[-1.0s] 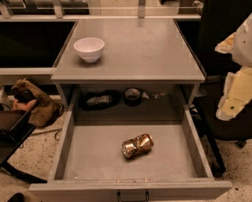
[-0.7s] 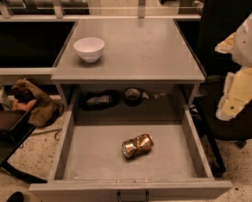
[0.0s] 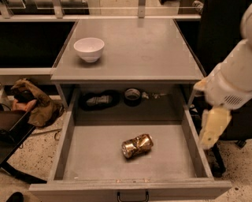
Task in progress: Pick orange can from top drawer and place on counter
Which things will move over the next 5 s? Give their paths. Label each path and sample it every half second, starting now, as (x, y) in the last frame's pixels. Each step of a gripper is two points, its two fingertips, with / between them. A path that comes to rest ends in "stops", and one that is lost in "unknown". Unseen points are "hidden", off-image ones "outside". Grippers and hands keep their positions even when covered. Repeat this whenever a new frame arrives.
robot gripper: (195, 87)/(204, 146) (180, 109)/(192, 161) (177, 112)/(187, 163) (166, 116)/(177, 165) (154, 120)/(166, 167) (143, 123)/(155, 170) (132, 124)/(144, 170) (124, 123)/(137, 168) (124, 123)/(136, 165) (127, 127)/(136, 163) (128, 132)/(134, 158)

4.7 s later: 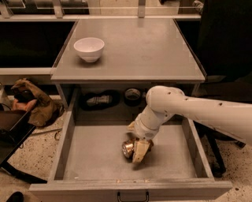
crumpled orange can: (137, 146) (137, 145) (138, 135) (138, 119) (137, 99) (136, 98) (143, 84) (146, 70) (147, 65) stops
robot gripper: (128, 128)/(135, 162) (128, 134)/(133, 156) (127, 127)/(132, 145) (126, 111)/(132, 129) (124, 91)/(130, 109) (124, 90)/(130, 108) (131, 75)/(135, 94) (135, 61)/(139, 79) (137, 56)/(140, 74) (137, 55)/(139, 73) (137, 54)/(138, 72)

